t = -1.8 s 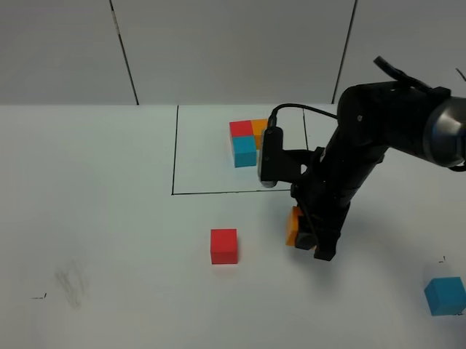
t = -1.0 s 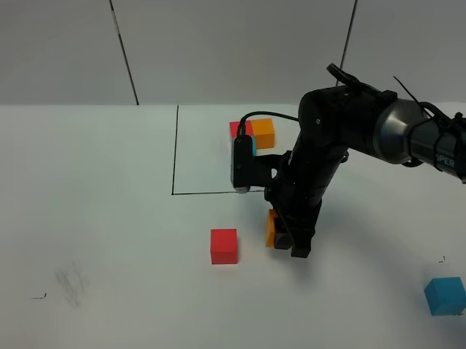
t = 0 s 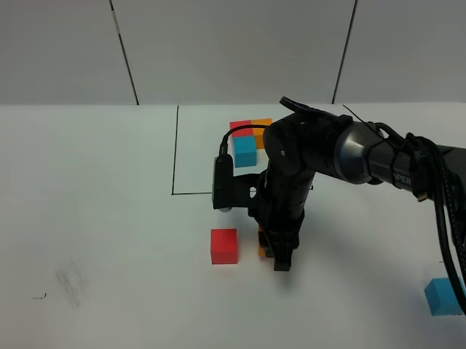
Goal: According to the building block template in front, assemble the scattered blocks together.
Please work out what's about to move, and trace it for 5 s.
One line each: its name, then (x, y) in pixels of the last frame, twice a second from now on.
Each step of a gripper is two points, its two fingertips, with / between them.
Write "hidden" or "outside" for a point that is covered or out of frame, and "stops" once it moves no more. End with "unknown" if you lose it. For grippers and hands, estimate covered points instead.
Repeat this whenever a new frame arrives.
orange cube: (272, 238) (267, 238) (263, 237) (258, 240) (253, 244) (249, 246) (247, 245) (244, 243) stops
red cube: (224, 246) (224, 246) (224, 246) (224, 246) (223, 245) (222, 244) (221, 243) (217, 240) stops
black robot gripper: (272, 255)/(272, 229) (267, 254)/(267, 228) (263, 252)/(262, 226) (259, 255)/(258, 229) (254, 259)/(253, 233) (250, 262)/(250, 236) (248, 262)/(248, 235) (245, 260)/(245, 233) (245, 260)/(245, 233) (242, 269)/(246, 222) (254, 274)/(253, 216)

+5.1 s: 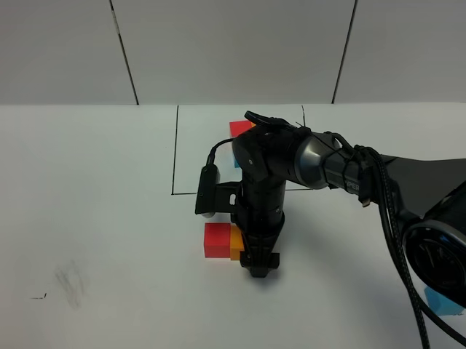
black robot gripper: (258, 275)/(255, 216) (267, 246)/(278, 195) (301, 205)/(326, 161) (405, 184)/(435, 145) (430, 207)/(450, 170) (452, 232)/(462, 197) (459, 250)/(465, 217) (452, 269)/(465, 240) (448, 277)/(465, 251) (444, 282)/(465, 259) (434, 292)/(465, 273)

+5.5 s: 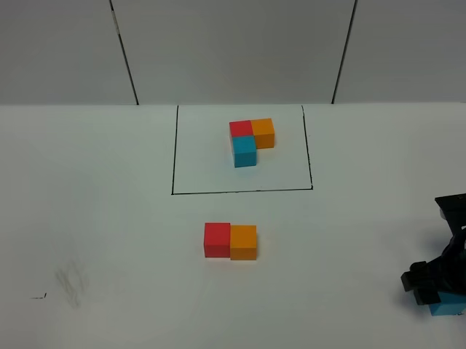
blue cube: (446, 296) (446, 296) (445, 296) (444, 295) (445, 298) (445, 298) (442, 291) (439, 285) (382, 303) (320, 328) (268, 307)
black robot gripper: (424, 302)/(465, 286) (425, 305)/(465, 291) (426, 305)/(465, 294) (427, 302)/(462, 295) (428, 305)/(463, 297) (427, 304)/(463, 297) (424, 296)/(461, 291) (421, 289)/(458, 286) (364, 309)/(400, 303) (303, 336)/(338, 325) (254, 321)/(286, 306)

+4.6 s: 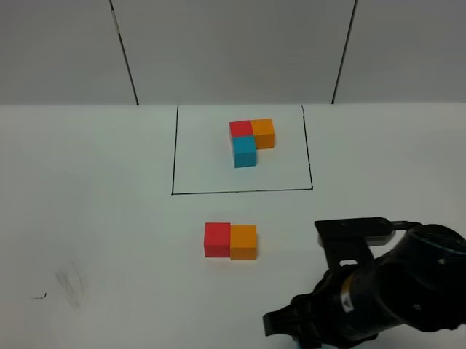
blue cube: (312, 332) (265, 308) (234, 309) (213, 296) (213, 302) (213, 302) (208, 305) (210, 295) (207, 284) (223, 271) (221, 271)
black robot gripper: (296, 339)/(331, 328) (250, 322)/(282, 306) (216, 319)/(251, 305) (192, 303)/(230, 290) (192, 308)/(232, 293) (194, 309)/(232, 293) (189, 312)/(226, 296) (191, 299)/(228, 290) (189, 289)/(226, 283) (205, 273)/(241, 272) (203, 274)/(239, 272)

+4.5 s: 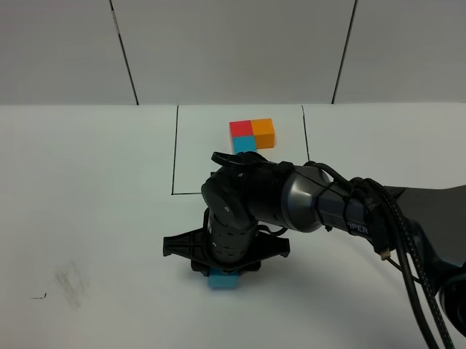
orange cube: hidden hidden (243, 242) (243, 242) (243, 242) (244, 241) (245, 239) (241, 236) (234, 236) (229, 236) (225, 235)
blue cube: (224, 270) (221, 271) (217, 272) (213, 269) (213, 264) (217, 262) (220, 262) (219, 261) (211, 264) (207, 265) (204, 265)
black robot gripper: (206, 273)/(242, 272) (203, 274)/(238, 272) (201, 275)/(235, 271) (196, 273)/(230, 270) (196, 269)/(230, 265) (201, 267)/(233, 264) (203, 269)/(236, 266) (203, 268)/(235, 263) (194, 271)/(227, 265) (185, 279)/(231, 269) (176, 288)/(238, 274)

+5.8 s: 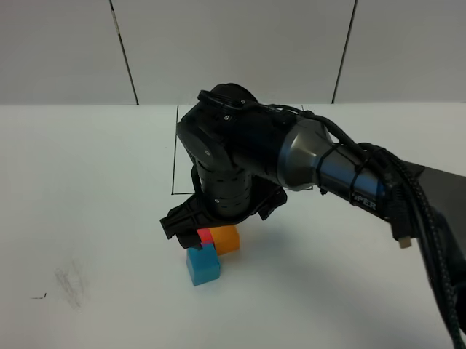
black robot gripper: (196, 248)/(263, 218) (184, 253)/(239, 218) (187, 255)/(231, 219) (191, 255)/(228, 219) (200, 262)/(237, 223) (274, 260)/(302, 231) (332, 258)/(348, 234) (301, 247)/(299, 215) (275, 269)/(270, 230) (245, 254)/(243, 216) (237, 254)/(239, 215)

